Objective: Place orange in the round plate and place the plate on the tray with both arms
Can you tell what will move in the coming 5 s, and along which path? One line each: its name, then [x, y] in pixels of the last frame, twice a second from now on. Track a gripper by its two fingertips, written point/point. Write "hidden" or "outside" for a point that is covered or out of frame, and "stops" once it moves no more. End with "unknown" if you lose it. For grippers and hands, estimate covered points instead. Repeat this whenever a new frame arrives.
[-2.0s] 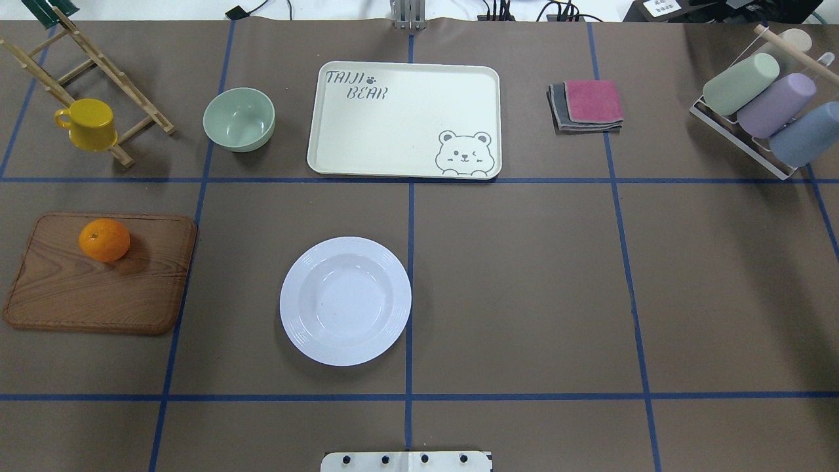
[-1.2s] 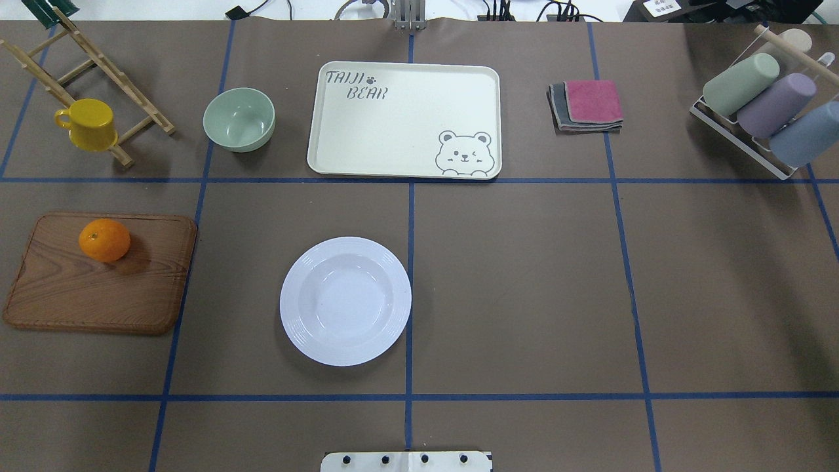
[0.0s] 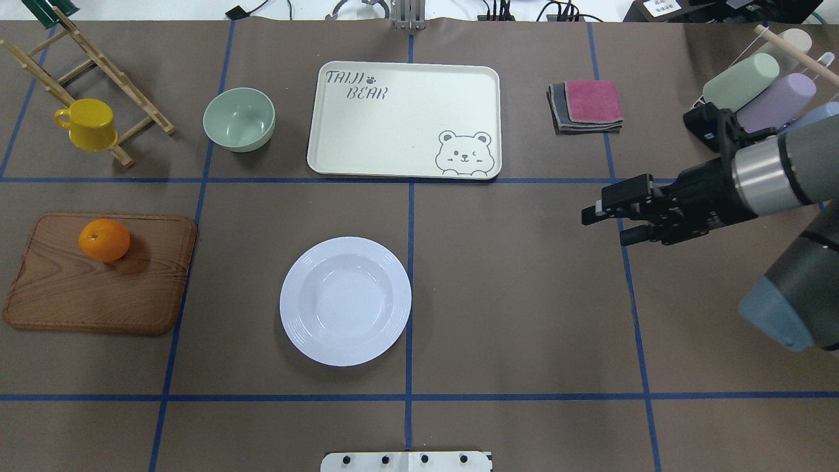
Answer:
orange: [105, 240] [105, 240] [105, 240] [105, 240] [105, 240] [119, 235] [175, 226] [243, 243] [302, 273] [313, 283] [318, 285]
robot's left gripper: outside [2, 208]/[58, 208] [44, 216]/[95, 215] [63, 227]/[113, 225] [77, 233]/[125, 230] [98, 231]/[136, 227] [148, 216]/[186, 207] [242, 233]/[281, 222] [284, 268]/[324, 258] [293, 278]/[332, 268] [297, 278]/[336, 269]
robot's right gripper: [582, 221]/[617, 240] [479, 269]/[517, 291] [447, 287]/[486, 309] [440, 293]/[479, 314] [438, 295]/[477, 316] [428, 295]/[467, 315] [395, 277]/[434, 297] [389, 271]/[428, 289] [387, 272]/[427, 289] [375, 279]/[413, 294] [374, 282]/[409, 296]

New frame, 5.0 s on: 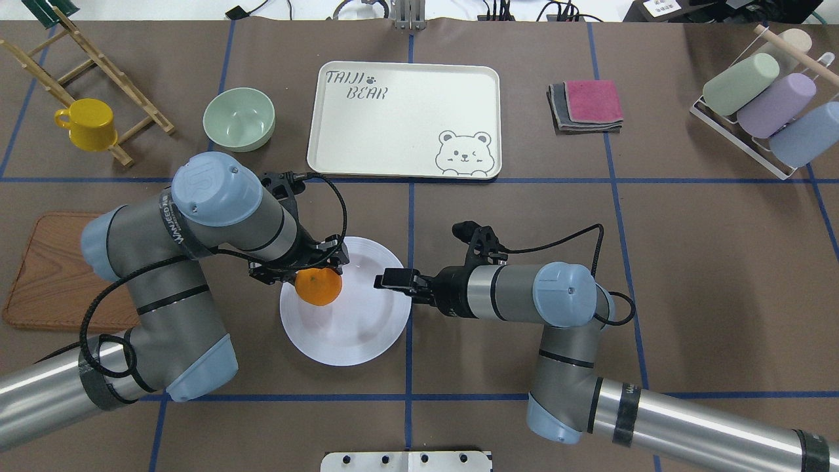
orange: [319, 285] [319, 285] [323, 287] [327, 290] [326, 289] [321, 286] [312, 280] [311, 236] [329, 177] [355, 139] [382, 102]
white round plate: [345, 300] [345, 300] [343, 300] [342, 300] [337, 300] [334, 296] [328, 290] [324, 248] [340, 190] [363, 151] [386, 113]
robot's left gripper: [298, 278]/[336, 269] [299, 278]/[336, 269] [300, 282]/[338, 272] [298, 283]/[346, 272] [296, 275]/[344, 263] [263, 248]/[313, 235] [253, 238]/[303, 225] [227, 213]/[277, 202] [176, 191]/[226, 189] [161, 188]/[210, 188] [158, 187]/[208, 188]
robot's right gripper: [375, 282]/[410, 297] [377, 284]/[412, 297] [372, 285]/[405, 298] [369, 289]/[397, 299] [370, 290]/[388, 297] [368, 288]/[382, 293] [370, 283]/[371, 284] [365, 254]/[366, 255] [376, 168]/[377, 170] [396, 120]/[397, 122] [411, 125]/[412, 127]

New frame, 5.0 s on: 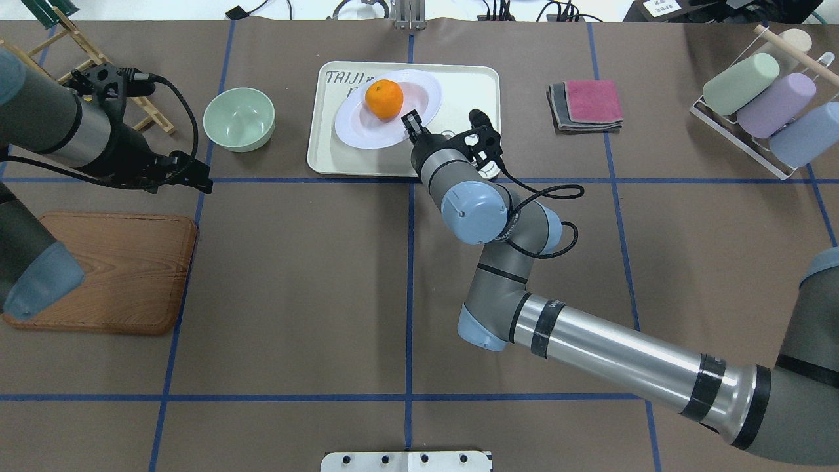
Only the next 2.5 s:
robot's left gripper: [158, 187]/[208, 188] [158, 186]/[207, 187] [149, 187]/[198, 190] [57, 182]/[106, 197] outside/[10, 194] outside
robot's right gripper: [411, 125]/[412, 128] [403, 127]/[428, 151] [435, 152]/[481, 165] [517, 125]/[566, 129] [686, 110]/[741, 101] [806, 113]/outside

